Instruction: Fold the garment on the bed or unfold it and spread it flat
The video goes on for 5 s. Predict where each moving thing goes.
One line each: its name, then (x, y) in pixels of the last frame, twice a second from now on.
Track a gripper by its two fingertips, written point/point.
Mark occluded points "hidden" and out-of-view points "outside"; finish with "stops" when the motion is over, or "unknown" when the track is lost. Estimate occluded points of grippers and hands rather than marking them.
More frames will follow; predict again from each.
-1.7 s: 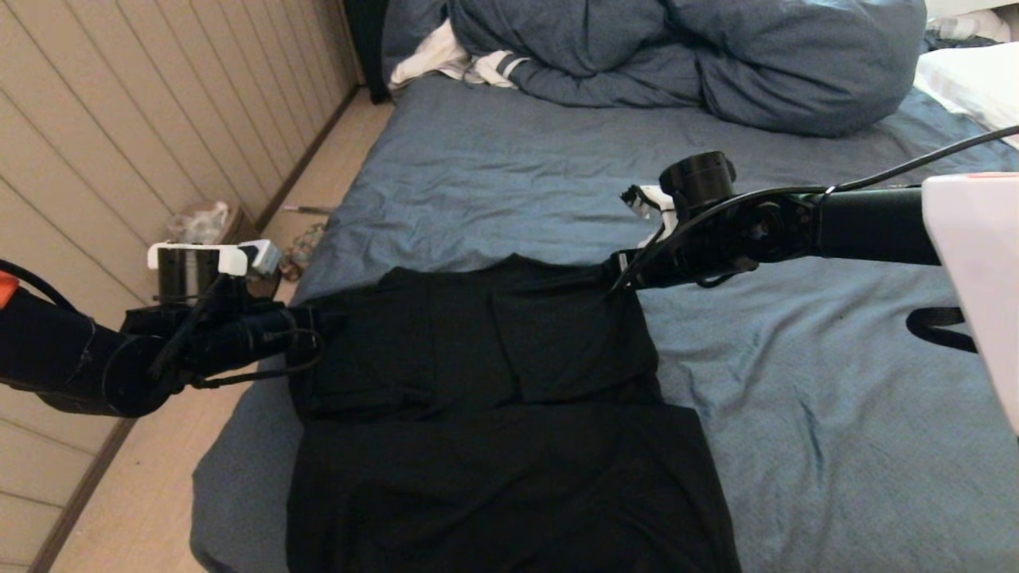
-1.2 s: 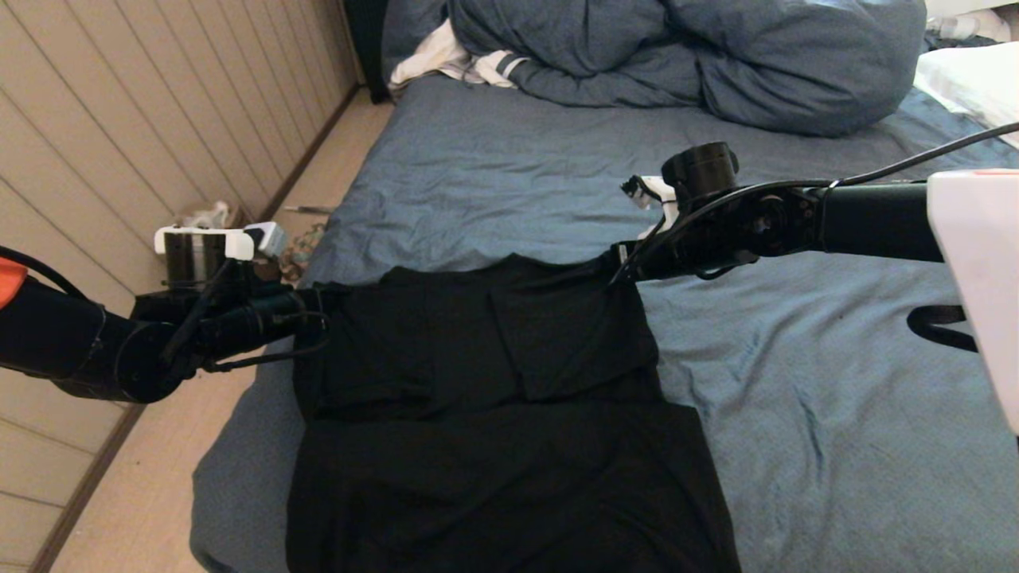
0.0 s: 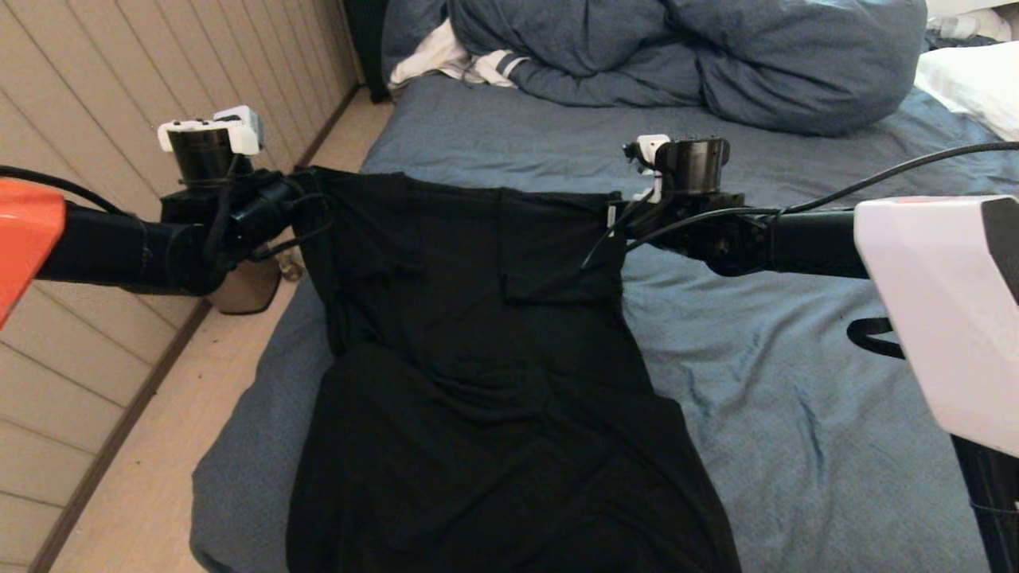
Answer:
robot's left gripper: (305, 184)/(307, 183) (330, 197)/(331, 196) (333, 216)/(347, 213) (304, 204)/(346, 195) (258, 194)/(303, 184) (269, 337)/(270, 337) (348, 387)/(349, 387) (378, 402)/(379, 402) (374, 456)/(375, 456) (369, 486)/(370, 486) (367, 489)/(368, 489)
robot's right gripper: (612, 208)/(614, 208) (605, 229)/(607, 229) (605, 240)/(609, 239) (593, 231)/(629, 228) (619, 213)/(651, 214) (666, 321)/(668, 320) (625, 412)/(628, 411) (586, 427)/(588, 426) (619, 494)/(621, 493) (670, 549)/(672, 548) (682, 512)/(684, 511)

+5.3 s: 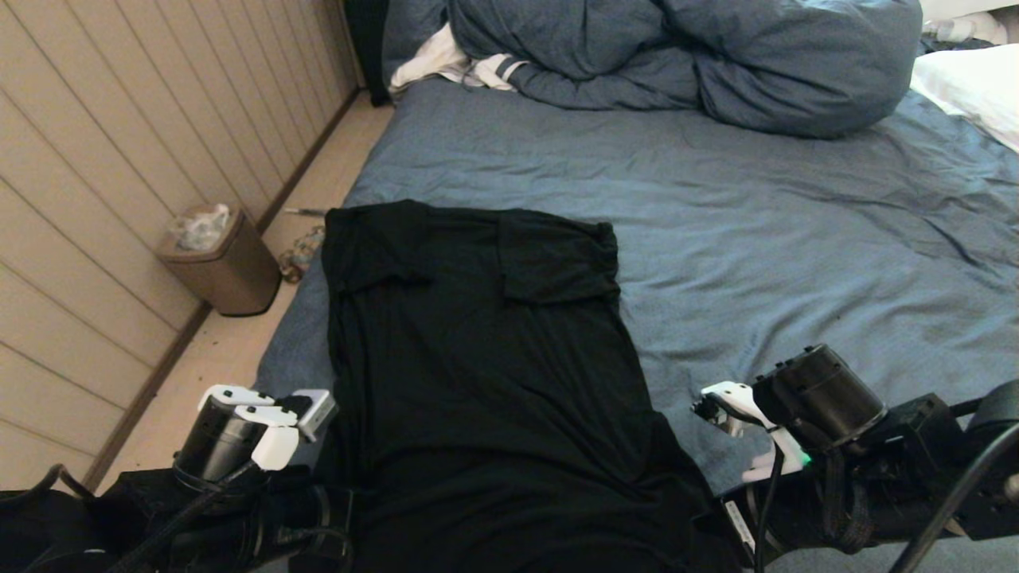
robot's left gripper: (360, 494)/(374, 496) (343, 505)/(395, 512) (345, 498)/(408, 506) (346, 492)/(413, 500) (348, 486)/(415, 494) (350, 479)/(417, 487) (324, 504)/(396, 501) (285, 488)/(356, 473) (260, 461)/(333, 443) (250, 383)/(322, 359) (284, 267)/(349, 239)
robot's right gripper: (696, 525)/(717, 512) (684, 554)/(736, 525) outside/(725, 570) outside outside outside (692, 458)/(751, 437) (654, 394)/(721, 385) (648, 395)/(718, 387) (648, 370)/(718, 365) (625, 285)/(693, 284)

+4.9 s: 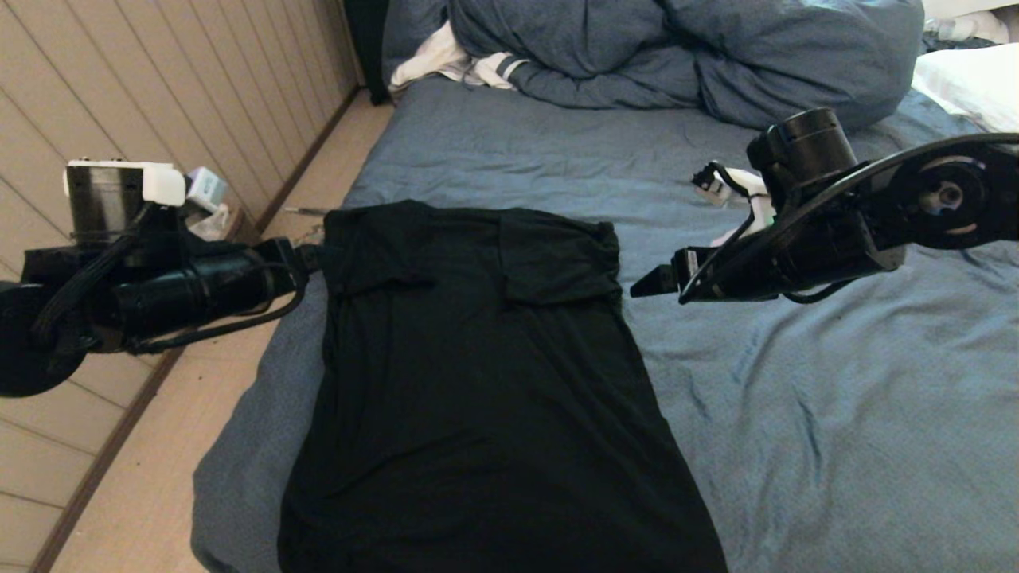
robot's left gripper: (277, 280)/(342, 253) (343, 222)/(400, 201) (381, 248)/(436, 239) (385, 254)/(427, 251) (399, 242)/(400, 242) (325, 216)/(326, 215) (275, 227)/(276, 226) (237, 250)/(238, 249) (219, 254)/(248, 244) (212, 266)/(260, 246) (225, 274)/(279, 252)
robot's right gripper: (629, 294)/(698, 293) (588, 261)/(650, 262) (539, 257)/(599, 255) (537, 262)/(596, 260) (538, 264)/(597, 261) (535, 266)/(594, 263) (533, 272)/(592, 268) (534, 272)/(593, 269) (533, 271)/(593, 267) (515, 265)/(576, 253) (504, 285)/(560, 267)

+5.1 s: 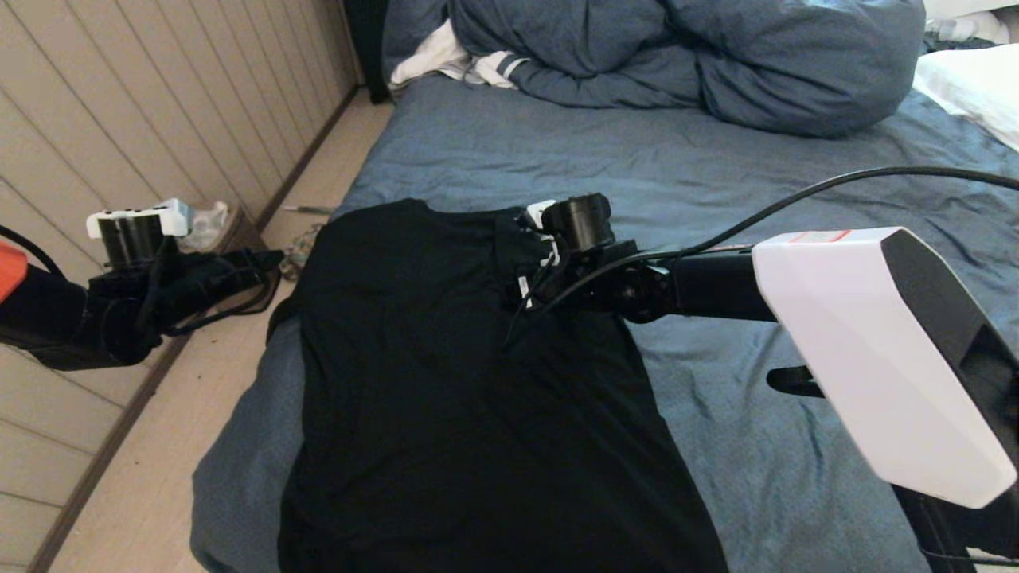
robot's left gripper: (226, 275)/(281, 253) (238, 282)/(294, 260) (238, 284)/(295, 263) (238, 287)/(296, 265) (242, 287)/(299, 266) (246, 290)/(303, 269) (259, 298)/(318, 277) (278, 308)/(337, 289) (281, 311)/(340, 292) (295, 321)/(355, 302) (299, 323)/(359, 305)
robot's right gripper: (509, 286)/(553, 272) (533, 263)/(535, 263) (573, 236)/(574, 236) (656, 235)/(658, 235) (693, 243)/(695, 243) (684, 240)/(717, 241) (652, 200)/(690, 203) (613, 245)/(615, 245) (608, 252)/(610, 253) (653, 248)/(654, 248) (703, 239)/(705, 239)

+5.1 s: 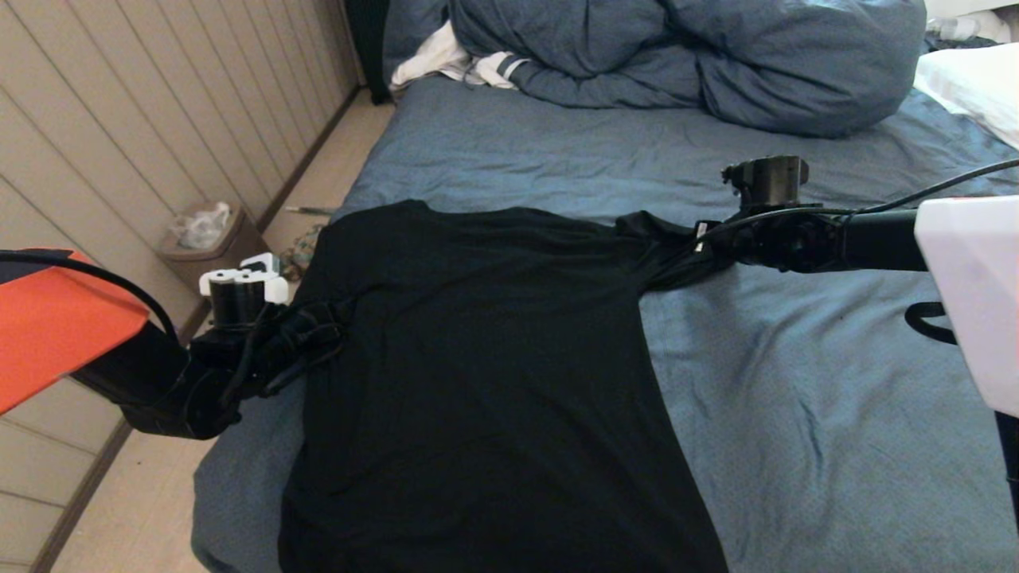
robot's left gripper: (300, 323)/(359, 305) (299, 323)/(360, 304) (275, 316)/(342, 298) (193, 320)/(283, 305) (83, 357)/(199, 340) outside/(88, 443) outside/(22, 530) outside/(18, 569) outside outside outside
robot's right gripper: (711, 237)/(713, 238) (743, 232)/(745, 233) (773, 238)/(775, 238) (814, 262)/(816, 263) (866, 302)/(869, 302) (971, 377)/(975, 377) outside outside outside outside outside

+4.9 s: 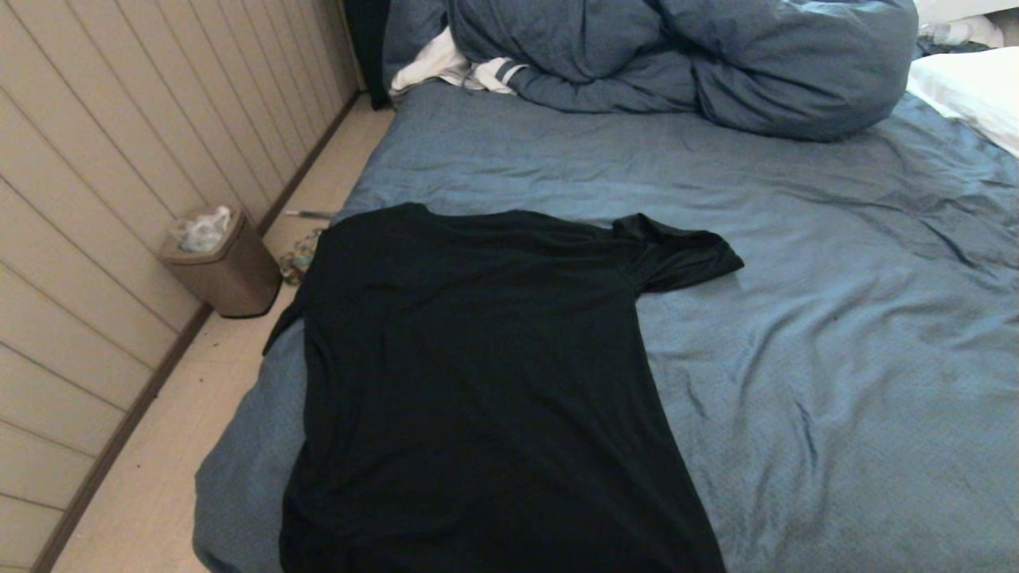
robot's left gripper: outside outside outside outside outside outside outside outside/(73, 236) (175, 205)/(248, 171) (219, 236)/(286, 207) (224, 250)/(291, 220)
robot's right gripper: outside outside outside outside outside outside outside (965, 307)/(968, 307) (754, 196)/(756, 197) (693, 237)/(720, 243) (694, 245)/(714, 249)

